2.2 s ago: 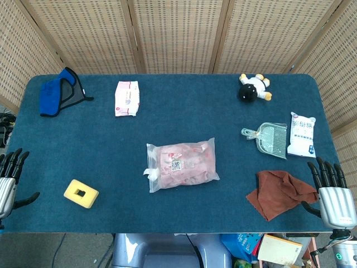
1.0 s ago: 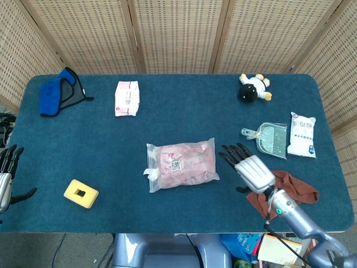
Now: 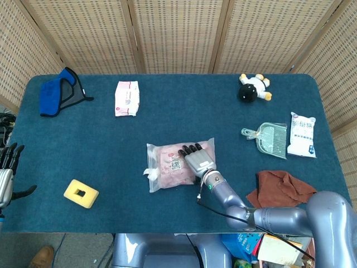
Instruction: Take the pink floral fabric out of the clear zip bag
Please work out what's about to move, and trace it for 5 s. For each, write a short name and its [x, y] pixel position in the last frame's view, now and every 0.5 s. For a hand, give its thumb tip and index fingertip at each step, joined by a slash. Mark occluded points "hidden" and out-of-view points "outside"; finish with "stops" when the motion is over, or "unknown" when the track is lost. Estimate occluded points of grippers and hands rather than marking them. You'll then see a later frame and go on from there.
clear zip bag: [181, 165] [178, 165] [170, 160] [158, 150] stops
pink floral fabric: [182, 165] [178, 166] [169, 161] [157, 152] stops
left robot hand: [36, 186]/[24, 146] [37, 186]/[26, 146] [51, 173]/[44, 133] [87, 153]/[89, 117] [116, 150]/[120, 126] [122, 154]/[128, 129] [124, 156]/[132, 130] [125, 157]/[134, 130] [128, 158]/[136, 131] [131, 158]/[137, 134] [132, 155]/[137, 136]
right robot hand: [195, 180]/[179, 151] [188, 174]/[178, 154] [180, 169]/[170, 149] [170, 160]/[160, 140] [168, 158]/[158, 138] [168, 158]/[158, 138] [167, 159]/[158, 140] [166, 160]/[159, 144] [165, 159]/[160, 147] stops

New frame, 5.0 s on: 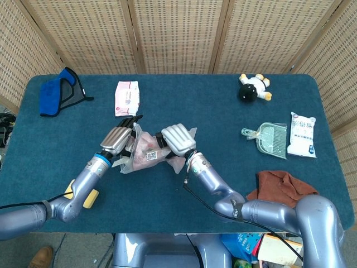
clear zip bag: [156, 149] [157, 149] [155, 148] [154, 145] [157, 142] [159, 141] stops
pink floral fabric: [156, 150] [156, 150] [154, 149] [154, 146] [156, 142] [158, 141] stops
left robot hand: [132, 155]/[137, 136] [132, 155]/[136, 135] [132, 152]/[135, 134] [133, 146]/[136, 130] [138, 141]/[142, 126] [142, 139]/[146, 125] [144, 140]/[148, 126] stops
right robot hand: [166, 157]/[161, 146] [166, 158]/[162, 147] [170, 162]/[160, 137] [190, 166]/[174, 132] [211, 164]/[196, 150] [200, 170]/[189, 166] [186, 170]/[179, 173] [183, 165]/[177, 173] [180, 162]/[174, 169] stops

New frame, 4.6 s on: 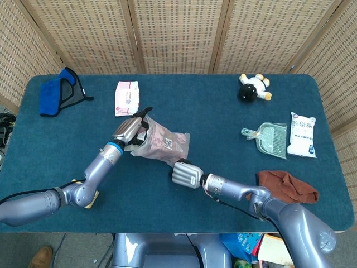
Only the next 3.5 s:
clear zip bag: [161, 142] [161, 142] [161, 142] [163, 142] [174, 142] [202, 145] [214, 147] [219, 152]
pink floral fabric: [160, 142] [160, 142] [160, 142] [159, 141] [154, 137] [134, 135] [107, 133] [95, 139]
left robot hand: [144, 142]/[148, 128] [144, 142]/[148, 128] [144, 142]/[148, 128] [139, 136]/[140, 128] [116, 126]/[115, 120] [68, 118]/[66, 112] outside outside
right robot hand: [177, 162]/[172, 168] [177, 162]/[172, 167] [177, 162]/[173, 167] [184, 160]/[180, 165] [208, 153]/[203, 160] [237, 149]/[232, 156] [249, 145]/[244, 153] [256, 143]/[250, 151]

